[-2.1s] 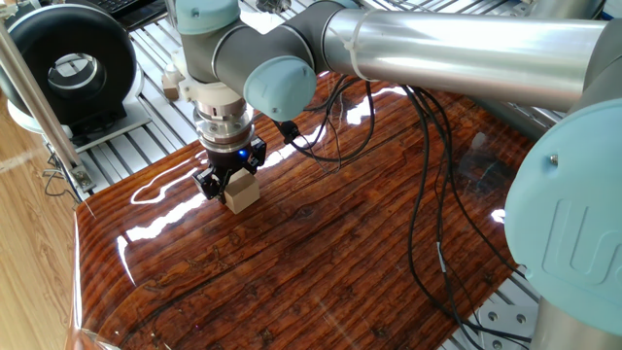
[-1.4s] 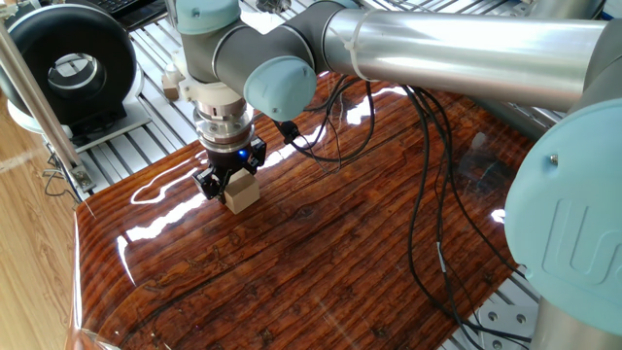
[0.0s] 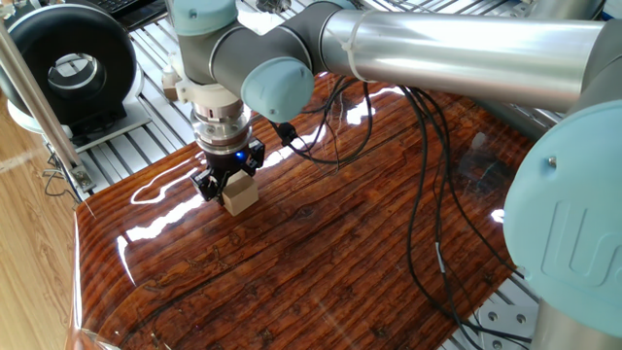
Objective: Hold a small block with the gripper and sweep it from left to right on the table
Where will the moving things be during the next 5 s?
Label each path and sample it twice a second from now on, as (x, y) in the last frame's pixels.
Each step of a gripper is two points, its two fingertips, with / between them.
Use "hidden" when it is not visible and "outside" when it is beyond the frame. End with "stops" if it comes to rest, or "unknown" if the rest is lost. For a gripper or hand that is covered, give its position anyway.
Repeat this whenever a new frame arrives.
small wooden block: (237, 193) (233, 196) (230, 198) (229, 198) (222, 202) (219, 204) (218, 205) (216, 207) (208, 212) (207, 214) (204, 216)
gripper: (233, 196)/(233, 196) (229, 198)/(230, 198) (227, 200)/(228, 199) (226, 201)/(226, 200) (221, 203)/(221, 203) (217, 205)/(218, 205) (216, 207)/(216, 207) (214, 209)/(215, 208) (208, 214)/(208, 213) (206, 216)/(207, 216) (201, 219)/(201, 219)

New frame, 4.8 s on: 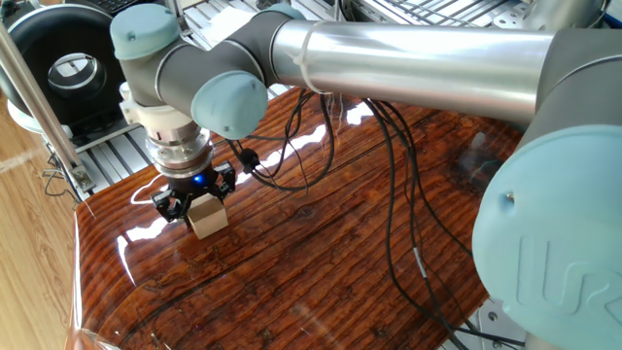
small wooden block: (206, 215) (201, 218) (190, 226) (181, 233) (175, 233) (176, 229) (199, 204) (224, 196) (232, 195) stops
gripper: (204, 218)/(205, 217) (199, 220)/(200, 220) (190, 227)/(191, 227) (182, 233)/(183, 233) (175, 235)/(176, 235) (178, 230)/(178, 230) (191, 209)/(192, 209) (218, 197)/(218, 197) (231, 197)/(232, 196) stops

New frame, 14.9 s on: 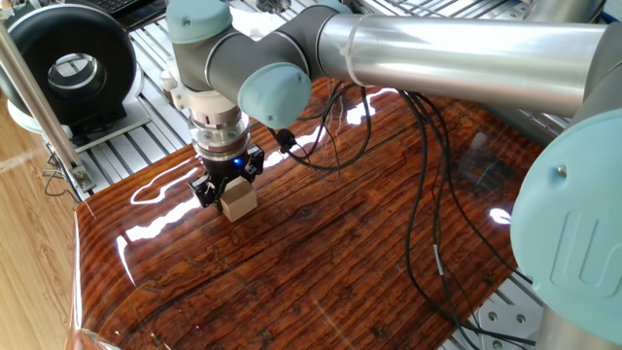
small wooden block: (236, 198) (235, 199) (234, 201) (231, 202) (228, 203) (226, 203) (224, 202) (228, 200) (228, 197) (227, 194) (223, 194)
gripper: (234, 200)/(234, 200) (233, 201)/(234, 201) (232, 202)/(232, 202) (228, 204)/(228, 204) (222, 208)/(223, 208) (220, 208)/(221, 208) (223, 205)/(224, 205) (225, 202)/(229, 200) (206, 204)/(242, 181) (209, 196)/(244, 172) (197, 188)/(222, 174)

